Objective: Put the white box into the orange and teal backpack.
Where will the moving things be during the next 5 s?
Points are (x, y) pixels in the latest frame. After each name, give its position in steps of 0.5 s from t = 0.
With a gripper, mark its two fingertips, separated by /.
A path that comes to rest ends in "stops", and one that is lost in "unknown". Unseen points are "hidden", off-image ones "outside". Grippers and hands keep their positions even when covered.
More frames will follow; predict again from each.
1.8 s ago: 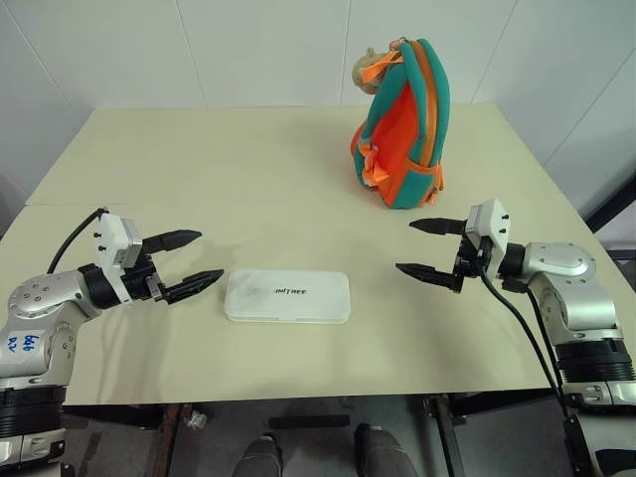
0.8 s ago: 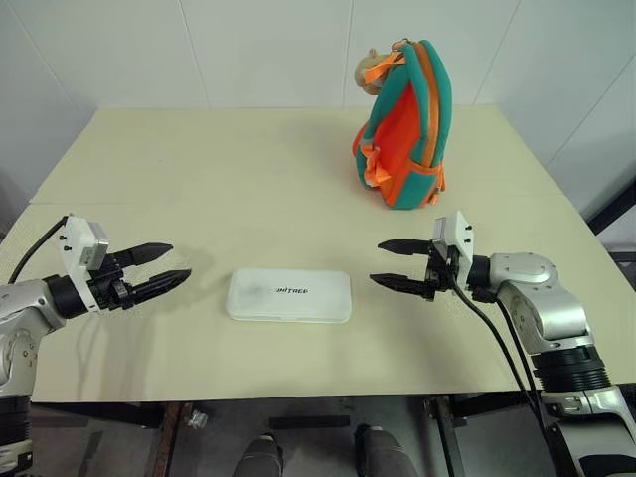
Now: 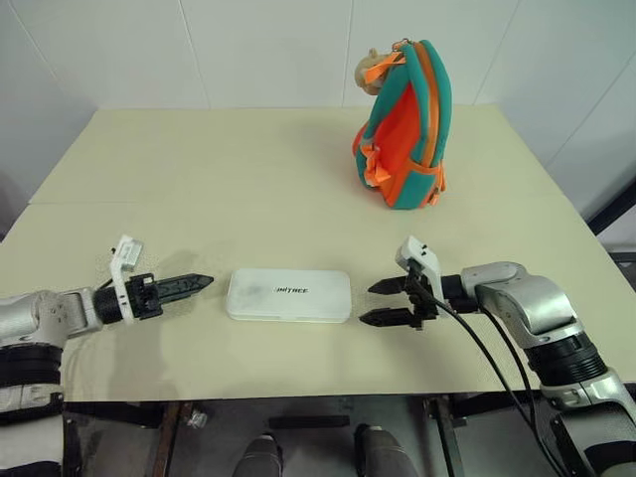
white plastic box: (287, 296) (287, 296) (284, 295) (285, 294) (294, 290) (277, 276) (267, 270) (270, 270) (276, 268) (279, 265) (281, 262)
orange and teal backpack: (403, 129) (403, 129) (403, 129) (403, 129) (403, 129) (403, 129) (400, 128) (393, 127) (429, 146) (478, 167) (480, 173)
beige plush zipper charm: (371, 73) (371, 73) (371, 73) (371, 73) (371, 73) (371, 73) (367, 72) (356, 73) (374, 93) (410, 115) (415, 121)
left gripper: (214, 279)/(202, 288) (233, 286)/(223, 299) (249, 289)/(239, 307) (261, 291)/(249, 311) (268, 294)/(259, 309) (253, 285)/(244, 298) (244, 283)/(236, 295) (248, 285)/(240, 296) (254, 282)/(246, 293) (258, 279)/(249, 290) (260, 275)/(251, 286)
right gripper: (367, 290)/(359, 318) (354, 296)/(344, 324) (345, 298)/(334, 326) (348, 295)/(337, 325) (371, 275)/(357, 303) (429, 183)/(405, 199) (446, 126)/(412, 137) (424, 135)/(400, 148) (469, 162)/(457, 171) (515, 191)/(503, 199) (492, 208)/(470, 227)

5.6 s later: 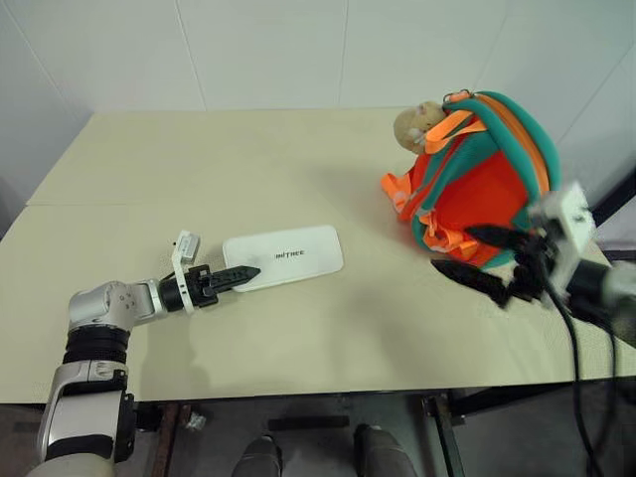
white plastic box: (283, 257) (267, 258) (253, 257) (208, 253) (181, 229) (156, 202) (207, 191) (266, 202) (236, 206) hidden hidden
orange and teal backpack: (482, 180) (480, 179) (473, 175) (404, 184) (345, 234) (349, 236) (355, 230) (376, 235) stops
beige plush zipper charm: (420, 127) (420, 125) (412, 121) (324, 165) (300, 241) (301, 249) (298, 234) (304, 231) (301, 238) (299, 233) (291, 225)
left gripper: (261, 270)/(252, 281) (246, 272)/(238, 283) (235, 271)/(227, 282) (192, 271)/(185, 281) (167, 256)/(164, 264) (137, 247)/(137, 250) (184, 231)/(180, 220) (233, 232)/(229, 207) (204, 238)/(202, 212) (272, 234)/(273, 210) (354, 233)/(358, 209)
right gripper: (464, 230)/(430, 261) (431, 178)/(395, 198) (408, 151)/(382, 159) (330, 190)/(322, 195) (340, 278)/(342, 286) (338, 279)/(340, 287) (339, 278)/(341, 286) (341, 281)/(343, 289) (342, 283)/(344, 291) (338, 280)/(339, 288) (332, 276)/(334, 284)

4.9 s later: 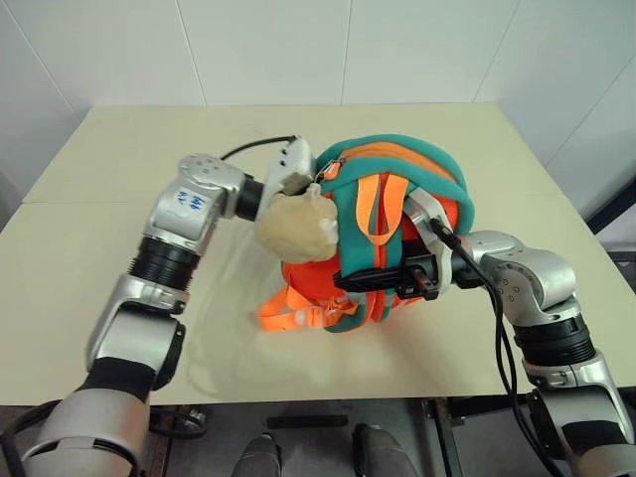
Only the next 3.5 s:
orange and teal backpack: (378, 229) (374, 230) (369, 228) (364, 228) (352, 228) (350, 226) (357, 226) (363, 227)
beige plush zipper charm: (297, 227) (295, 227) (299, 230) (302, 233) (239, 211) (229, 244) (251, 274) (255, 271)
left gripper: (350, 229)/(354, 206) (339, 242)/(342, 208) (321, 254)/(321, 207) (307, 263)/(306, 208) (249, 234)/(247, 195) (237, 258)/(235, 234) (245, 294)/(237, 270) (225, 307)/(208, 273)
right gripper: (334, 277)/(335, 285) (330, 275)/(331, 283) (328, 274)/(328, 281) (326, 272)/(325, 280) (323, 273)/(323, 281) (328, 268)/(327, 275) (369, 255)/(363, 272) (431, 241)/(416, 275)

